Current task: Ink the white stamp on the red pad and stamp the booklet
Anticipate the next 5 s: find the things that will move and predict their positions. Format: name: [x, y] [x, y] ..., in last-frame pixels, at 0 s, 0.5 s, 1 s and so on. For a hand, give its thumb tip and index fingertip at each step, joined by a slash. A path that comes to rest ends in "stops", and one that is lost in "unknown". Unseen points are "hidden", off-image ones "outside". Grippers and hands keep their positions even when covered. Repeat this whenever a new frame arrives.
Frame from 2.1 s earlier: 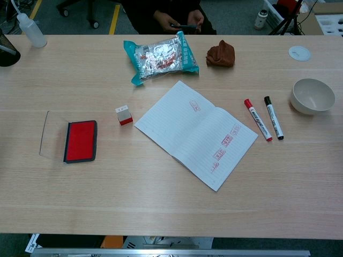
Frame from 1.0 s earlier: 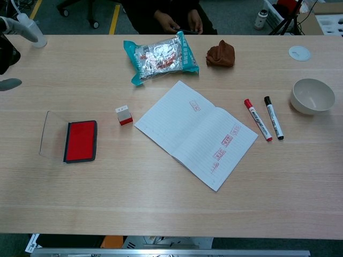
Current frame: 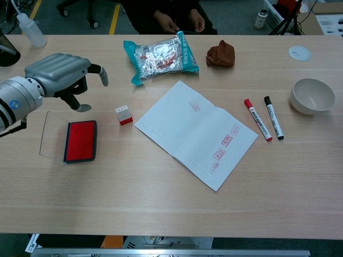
grey robot hand: [91, 108]/[106, 85] [112, 116]/[126, 96] [109, 120]/[123, 102] [114, 126]/[128, 109] [114, 132]/[130, 115] [116, 128]/[128, 112] [120, 126]/[128, 113] [120, 125]/[128, 114] [119, 125]/[128, 115] stops
human hand on the left: [178, 29]/[177, 32] [178, 29]/[177, 32] [178, 30]/[177, 32] [178, 29]/[177, 32] [178, 29]/[177, 32] [179, 29]/[177, 32] [179, 29]/[177, 32] [178, 29]/[177, 31] [176, 12]/[174, 16] outside outside
human hand on the right: [197, 29]/[196, 32] [196, 29]/[196, 32] [195, 28]/[193, 32] [196, 29]/[195, 33] [196, 29]/[195, 33] [196, 29]/[196, 33] [196, 29]/[196, 32] [196, 28]/[193, 31] outside [177, 1]/[174, 5] [177, 1]/[175, 5]

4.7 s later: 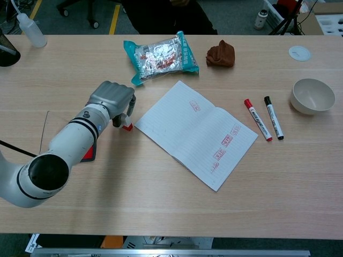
white stamp with red base: [125, 120] [126, 121] [128, 121] [125, 116] [109, 110] [92, 121] [82, 128] [80, 130] [80, 129] [87, 124] [114, 116]
grey robot hand: [121, 125]/[128, 116] [122, 126]/[129, 117] [123, 125]/[131, 118] [118, 118]/[126, 112] [102, 111]/[108, 106] [84, 123]/[93, 119] [74, 129]/[86, 125] [73, 131]/[85, 126] [74, 131]/[85, 126] [80, 125]/[91, 120] [107, 117]/[119, 111]
human hand on the right: [177, 1]/[174, 5] [177, 2]/[175, 5] [176, 1]/[175, 5] [175, 1]/[174, 3] [174, 1]/[173, 4] [173, 1]/[172, 4] [173, 1]/[172, 3] [177, 3]/[176, 6] [181, 7]/[179, 10] stops

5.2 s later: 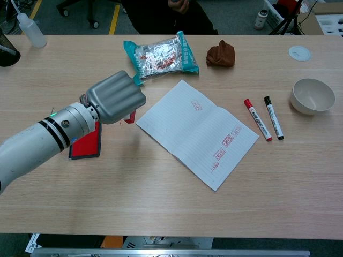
white stamp with red base: [128, 114] [147, 118] hidden hidden hidden hidden hidden hidden [134, 111] [125, 118] hidden
grey robot hand: [121, 115]/[133, 110] [140, 118]/[152, 114] [150, 121]/[162, 118] [151, 123]/[163, 121] [152, 124]/[164, 122] [151, 123]/[163, 121] [151, 124]/[163, 121] [152, 123]/[163, 121] [135, 114]/[147, 111] [119, 119]/[131, 114] [114, 127]/[127, 122]
human hand on the left: [182, 2]/[180, 9] [184, 4]/[183, 10] [185, 5]/[183, 9] [186, 4]/[185, 7] [188, 2]/[186, 5] outside outside outside outside outside outside
human hand on the right: [182, 9]/[181, 12] [187, 8]/[185, 12] [189, 6]/[186, 9] [191, 4]/[188, 7] [191, 2]/[189, 5] outside outside outside outside outside outside

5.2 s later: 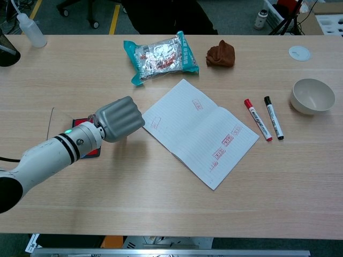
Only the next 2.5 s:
grey robot hand: [115, 128]/[129, 124] [112, 127]/[132, 120] [108, 122]/[134, 112] [100, 108]/[125, 95] [46, 89]/[59, 65] outside

